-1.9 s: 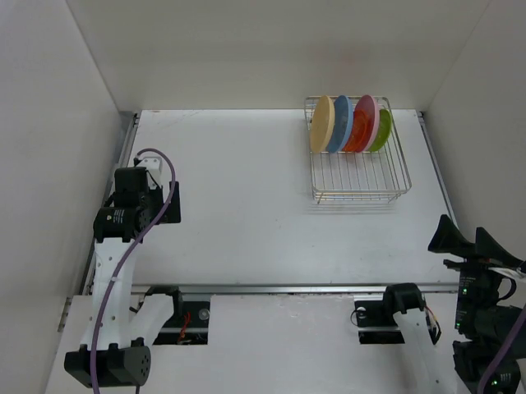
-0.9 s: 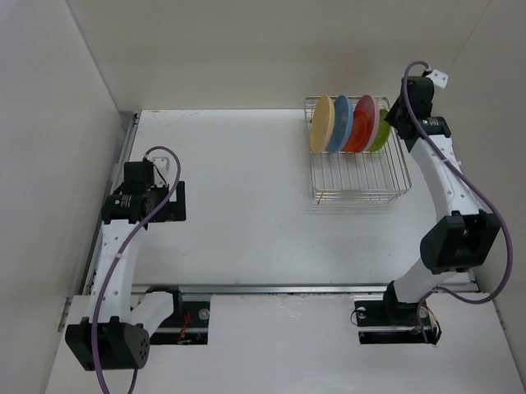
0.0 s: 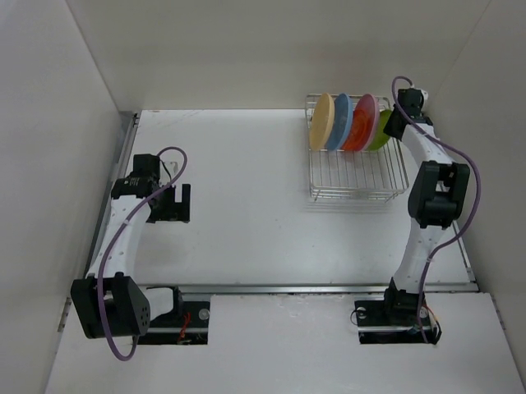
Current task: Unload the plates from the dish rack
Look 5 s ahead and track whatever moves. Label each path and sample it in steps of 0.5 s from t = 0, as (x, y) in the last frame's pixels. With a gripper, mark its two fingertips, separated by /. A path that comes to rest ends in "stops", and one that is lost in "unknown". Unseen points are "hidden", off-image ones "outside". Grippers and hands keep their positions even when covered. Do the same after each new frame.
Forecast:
green plate: (379, 130) (411, 83) (281, 127) (232, 182) (232, 195) (233, 195) (233, 195) (233, 195) (233, 195) hidden (233, 195)
pink plate: (365, 122) (366, 121) (366, 121) (366, 121) (366, 121) (366, 121) (366, 121) (373, 119) (391, 64) (271, 170) (222, 207)
robot's left gripper: (156, 220)/(188, 220) (156, 220)/(188, 219) (149, 218)/(182, 217) (142, 217)/(176, 216) (144, 217)/(177, 216) (145, 217)/(179, 216) (146, 218)/(179, 217) (149, 217)/(182, 217) (157, 212)/(189, 213) (174, 180)/(203, 185) (183, 202)/(189, 203)
robot's right gripper: (392, 132)/(392, 132) (422, 95)/(423, 95) (290, 107)/(291, 106) (240, 186)/(240, 186) (248, 190)/(258, 187) (325, 91)/(351, 96) (368, 120)/(385, 126) (385, 122)/(388, 123) (419, 76)/(422, 77) (266, 170)/(268, 169) (237, 197)/(238, 196)

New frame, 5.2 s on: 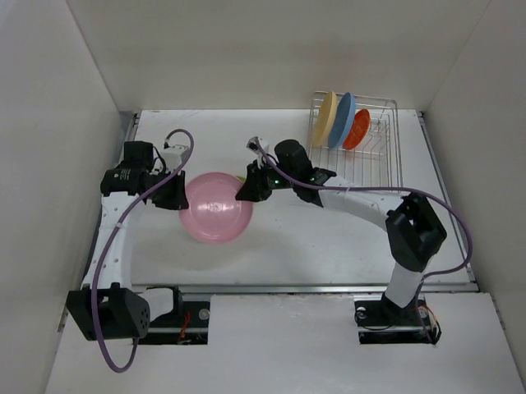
pink plate: (215, 208) (196, 191) (168, 172) (172, 175) stops
orange plate: (356, 130) (356, 130) (356, 130) (356, 130) (356, 130) (361, 125) (373, 107) (269, 120) (240, 175) (233, 197) (233, 197)
robot's left gripper: (185, 205)/(187, 205) (155, 187)/(158, 186) (150, 189)/(152, 187) (152, 196)/(159, 188) (145, 207)/(160, 193) (136, 198)/(154, 185) (135, 202)/(155, 192) (138, 206)/(158, 196) (140, 210)/(160, 199) stops
robot's right gripper: (236, 197)/(237, 196) (255, 162)/(274, 154) (348, 136)/(377, 144) (372, 116)/(392, 125) (365, 125)/(373, 128) (367, 131)/(368, 131) (399, 104)/(399, 104) (287, 119)/(287, 119) (248, 183)/(248, 183) (251, 194)/(262, 190) (299, 126)/(321, 125)

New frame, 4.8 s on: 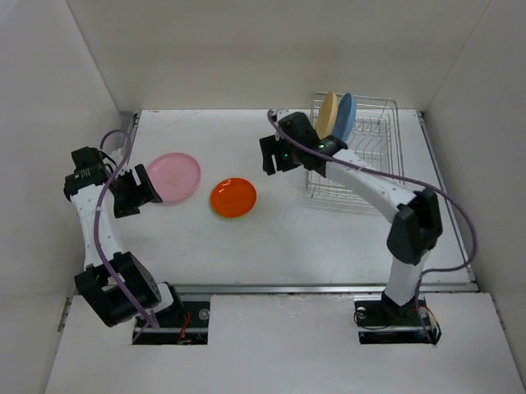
blue plate: (343, 121) (343, 121) (343, 121) (370, 83) (302, 118) (204, 204) (200, 198) (179, 181) (168, 175) stops
robot's left gripper: (140, 210)/(161, 200) (140, 210)/(161, 200) (141, 211)/(161, 201) (141, 211)/(162, 201) (157, 198)/(183, 196) (165, 212)/(192, 214) (177, 219)/(182, 219) (149, 192)/(152, 191) (149, 196)/(158, 188) (143, 199)/(162, 189) (128, 188)/(152, 181)
robot's right gripper: (265, 167)/(284, 161) (347, 101)/(369, 108) (352, 125)/(356, 126) (377, 97)/(381, 98) (301, 128)/(305, 127) (218, 198)/(220, 197) (218, 193)/(220, 191) (225, 171)/(243, 163) (237, 177)/(256, 170) (249, 168)/(272, 162) (331, 91)/(358, 100)

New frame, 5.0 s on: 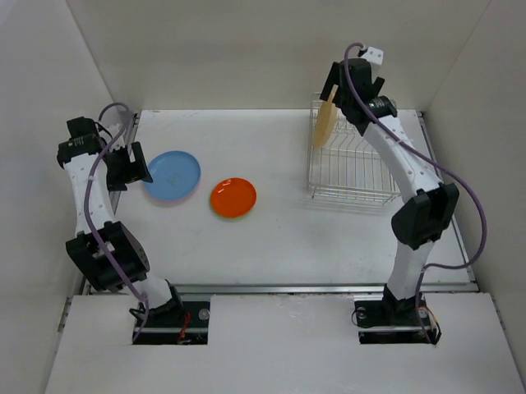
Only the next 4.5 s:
yellow plate: (325, 120) (325, 120) (335, 111) (300, 100) (212, 203) (198, 201) (182, 183) (169, 174) stops
robot's left gripper: (128, 187)/(152, 180) (134, 201)/(157, 194) (136, 204)/(159, 197) (151, 197)/(175, 192) (164, 199)/(185, 197) (175, 205)/(177, 205) (146, 181)/(149, 180) (143, 199)/(158, 188) (122, 183)/(145, 174) (77, 211)/(113, 190)
robot's right gripper: (330, 91)/(357, 100) (331, 117)/(338, 119) (354, 108)/(357, 108) (326, 98)/(328, 97) (224, 190)/(225, 189) (218, 188)/(220, 187) (221, 169)/(241, 158) (236, 174)/(257, 163) (265, 173)/(290, 165) (366, 169)/(395, 174)

